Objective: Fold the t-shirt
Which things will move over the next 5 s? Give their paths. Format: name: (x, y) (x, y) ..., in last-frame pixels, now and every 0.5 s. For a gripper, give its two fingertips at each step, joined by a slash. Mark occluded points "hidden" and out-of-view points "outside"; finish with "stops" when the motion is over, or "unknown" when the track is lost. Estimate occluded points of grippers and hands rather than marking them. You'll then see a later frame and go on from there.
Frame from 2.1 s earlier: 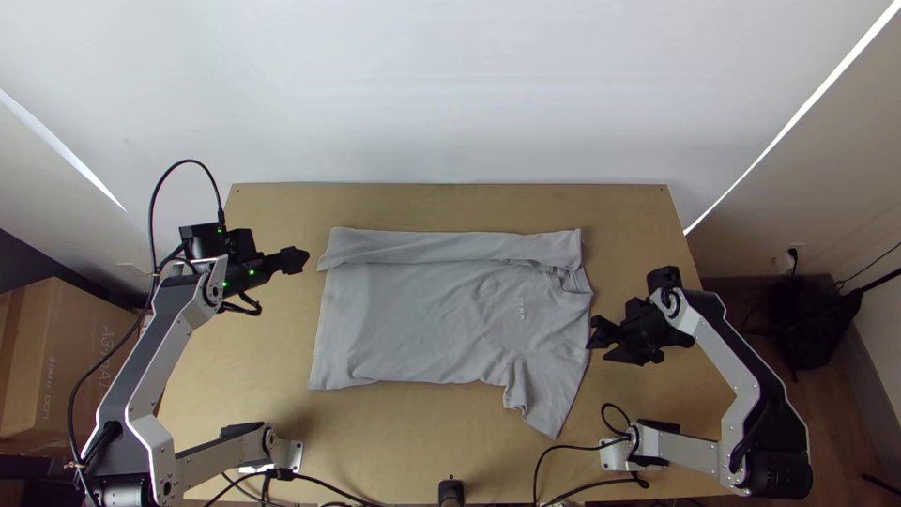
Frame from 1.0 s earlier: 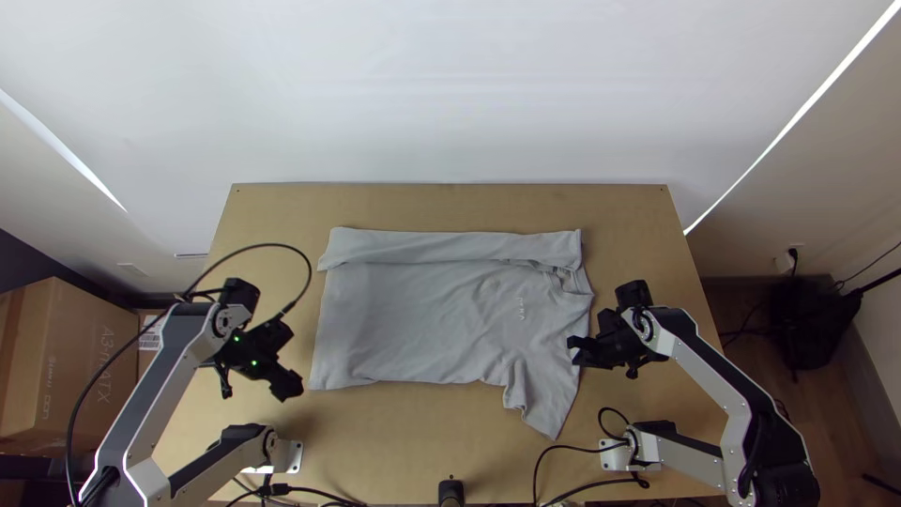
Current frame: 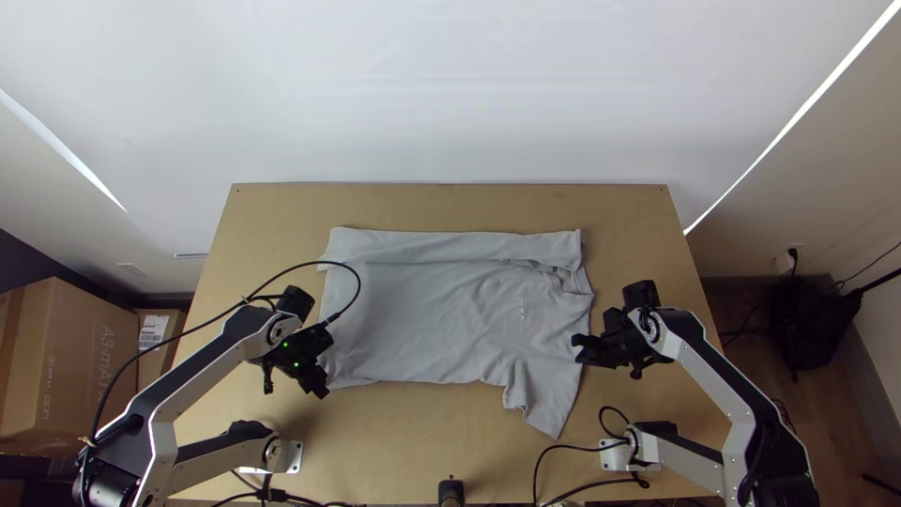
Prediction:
grey t-shirt: (459, 313) (459, 311) (462, 299) (461, 280) (460, 269) (459, 264) (459, 262) (459, 262) (460, 262) (452, 265) (365, 268)
robot's left gripper: (311, 372)/(332, 398) (297, 364)/(321, 385) (297, 312)/(325, 332) (302, 266)/(331, 282) (318, 222)/(347, 235) (324, 226)/(351, 236) (305, 235)/(328, 233) (322, 253)/(344, 250) (356, 253)/(379, 252) (344, 265)/(367, 262) (258, 266)/(281, 258)
robot's right gripper: (560, 354)/(591, 364) (574, 344)/(603, 358) (574, 322)/(603, 338) (573, 284)/(601, 300) (570, 239)/(596, 254) (564, 228)/(589, 244) (595, 223)/(618, 244) (589, 220)/(605, 246) (587, 215)/(603, 241) (586, 223)/(602, 248) (580, 228)/(597, 253)

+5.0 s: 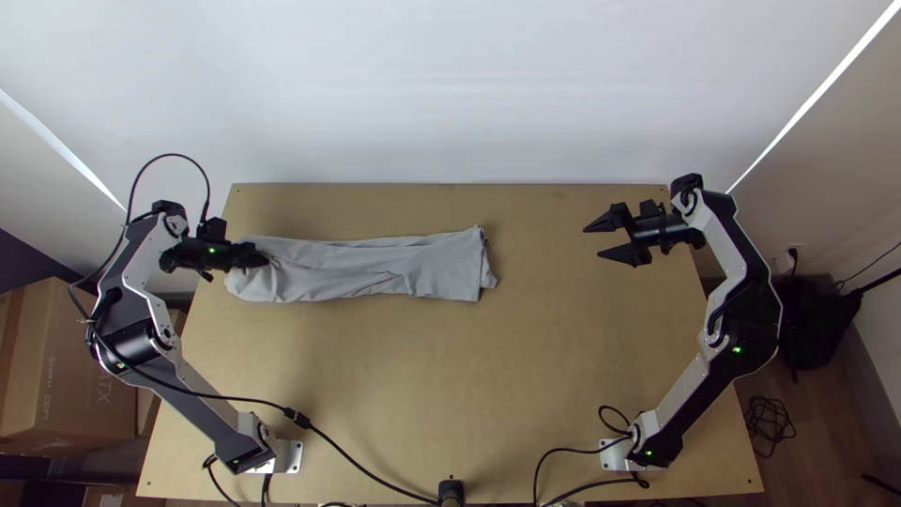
grey t-shirt: (365, 268) (393, 259) (421, 261) (432, 263) (434, 263) (434, 263) (461, 253) (496, 239) (588, 221) (611, 222) (619, 223)
robot's left gripper: (258, 266)/(281, 258) (322, 228)/(347, 229) (401, 237)/(429, 241) (468, 250)/(496, 263) (427, 208)/(458, 218) (304, 146)/(346, 149) (222, 174)/(268, 170) (187, 193)/(235, 184) (198, 198)/(245, 190) (205, 199)/(251, 192) (194, 200)/(242, 194)
robot's right gripper: (580, 228)/(597, 253) (577, 227)/(594, 252) (584, 231)/(601, 256) (565, 251)/(584, 274) (518, 247)/(542, 261) (481, 241)/(505, 251) (448, 242)/(472, 248) (478, 233)/(500, 245) (615, 212)/(631, 235) (687, 215)/(703, 242) (739, 199)/(776, 222)

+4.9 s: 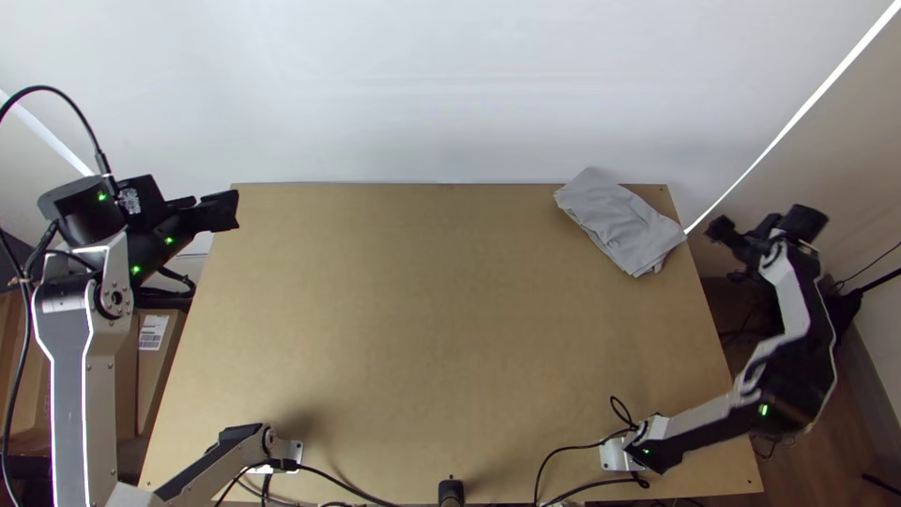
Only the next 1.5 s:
robot's left gripper: (198, 199)/(245, 193) (188, 227)/(238, 223) (172, 263)/(224, 260) (215, 297)/(259, 294)
robot's right gripper: (713, 222)/(743, 245) (808, 153)/(872, 175) (826, 232)/outside (685, 289)/(742, 289)

